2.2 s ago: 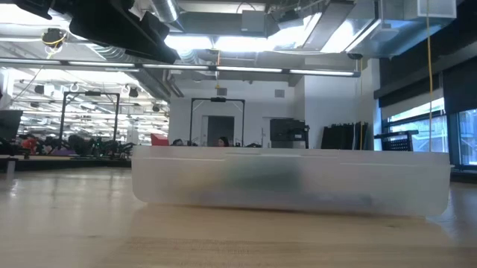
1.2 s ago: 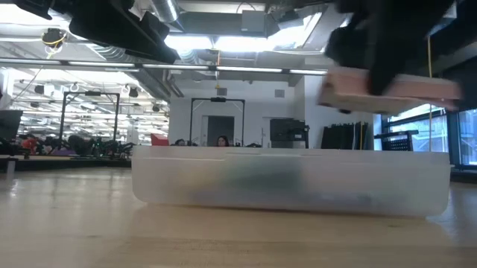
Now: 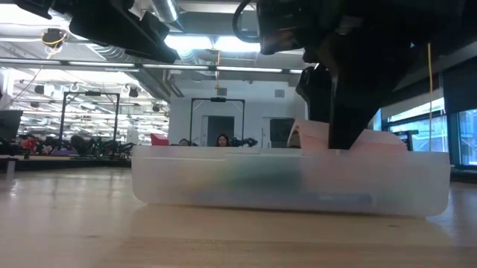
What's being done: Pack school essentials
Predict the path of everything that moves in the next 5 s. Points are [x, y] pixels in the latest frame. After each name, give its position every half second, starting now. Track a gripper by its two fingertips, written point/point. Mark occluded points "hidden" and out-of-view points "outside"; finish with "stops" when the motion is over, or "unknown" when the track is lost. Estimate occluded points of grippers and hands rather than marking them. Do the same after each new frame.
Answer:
pink stapler: [349, 147] [350, 150] [352, 152] [353, 162] [350, 173] stops
robot's left gripper: [172, 59]/[155, 50] [173, 59]/[155, 50] [173, 59]/[155, 50] [173, 59]/[155, 50] [173, 59]/[155, 50] [173, 59]/[155, 50] [173, 58]/[155, 50] [169, 94]/[157, 88] [164, 140]/[146, 144] [173, 132]/[155, 133] [182, 94]/[165, 94]
robot's right gripper: [335, 156]/[315, 156] [338, 157]/[315, 156] [356, 147]/[327, 149] [350, 152]/[326, 151] [342, 151]/[322, 151] [324, 76]/[315, 81] [342, 40]/[340, 53] [359, 106]/[367, 111] [360, 114]/[369, 120] stops

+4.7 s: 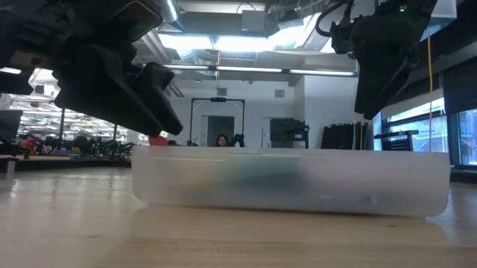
pink stapler: [350, 173] [349, 173] [348, 173] [348, 173] [344, 173] [328, 173] [312, 173] [294, 173] [276, 175] [267, 156] [263, 172]
translucent pencil box with orange lid: [290, 179] [289, 179] [289, 179] [288, 179] [284, 179] [268, 178] [251, 176] [234, 176] [223, 175] [195, 161] [205, 157]
red eraser: [159, 148] [160, 152] [158, 152] [157, 152] [154, 152] [142, 152] [130, 151] [118, 151] [101, 150] hidden hidden
robot's left gripper: [177, 132]/[158, 134] [159, 115]/[141, 117] [172, 150]/[167, 154] [184, 161]/[181, 166] [195, 175]/[192, 181] [198, 173]/[193, 180] [201, 161]/[193, 169] [194, 163]/[187, 172] [195, 163]/[188, 171] [194, 160]/[188, 169] [196, 146]/[190, 154]
robot's right gripper: [358, 113]/[367, 119] [358, 113]/[367, 119] [361, 137]/[374, 135] [353, 173]/[370, 169] [338, 174]/[353, 174] [339, 174]/[350, 173] [334, 165]/[338, 163] [330, 157]/[325, 153] [332, 152]/[317, 145] [317, 129]/[299, 125] [317, 127]/[299, 125]

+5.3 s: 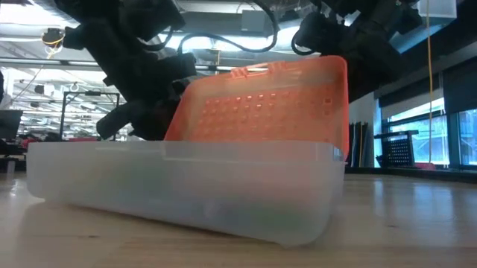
pink stapler: [261, 181] [261, 181] [261, 181] [261, 181] [261, 181] [266, 181] [289, 180] [303, 177] [297, 174] [296, 173] [293, 172]
translucent pencil box with orange lid: [210, 154] [212, 146] [206, 144] [195, 158] [195, 159] [203, 160] [239, 163] [267, 162] [261, 162] [256, 162] [250, 161]
robot's left gripper: [193, 146]/[185, 156] [189, 126]/[183, 135] [173, 92]/[167, 98] [161, 68]/[151, 68] [145, 56]/[115, 47] [137, 108]/[98, 106] [165, 142]/[140, 143] [207, 146]/[202, 148] [209, 137]/[204, 138] [193, 134]/[184, 135] [187, 135]/[176, 134]
robot's right gripper: [312, 119]/[292, 120] [305, 85]/[281, 98] [295, 30]/[263, 57] [286, 53]/[253, 80] [291, 17]/[254, 58] [289, 19]/[255, 58] [290, 21]/[256, 59] [320, 59]/[279, 97] [324, 114]/[289, 138] [331, 137]/[300, 150] [326, 149]/[301, 156]

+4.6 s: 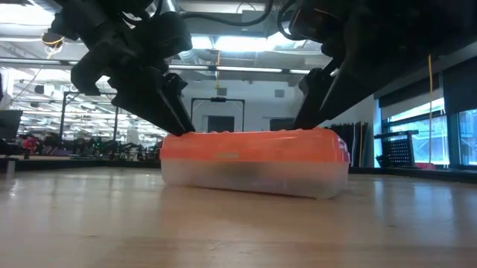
pink stapler: [297, 173] [292, 172] [289, 170] stops
translucent pencil box with orange lid: [255, 162] [249, 161] [246, 160] stops
robot's left gripper: [190, 135]/[180, 136] [186, 135]/[175, 133] [183, 134]/[170, 132] [184, 123]/[172, 122] [166, 36]/[152, 23] [141, 12]/[140, 11] [120, 8]/[120, 8] [102, 15]/[102, 15] [95, 21]/[95, 21] [96, 30]/[96, 30] [96, 30]/[96, 30]
robot's right gripper: [330, 140]/[300, 151] [324, 150]/[300, 156] [305, 144]/[292, 143] [301, 110]/[288, 118] [294, 17]/[277, 62] [273, 13]/[267, 51] [290, 21]/[286, 30] outside outside [396, 8]/[395, 8] [402, 27]/[401, 28]

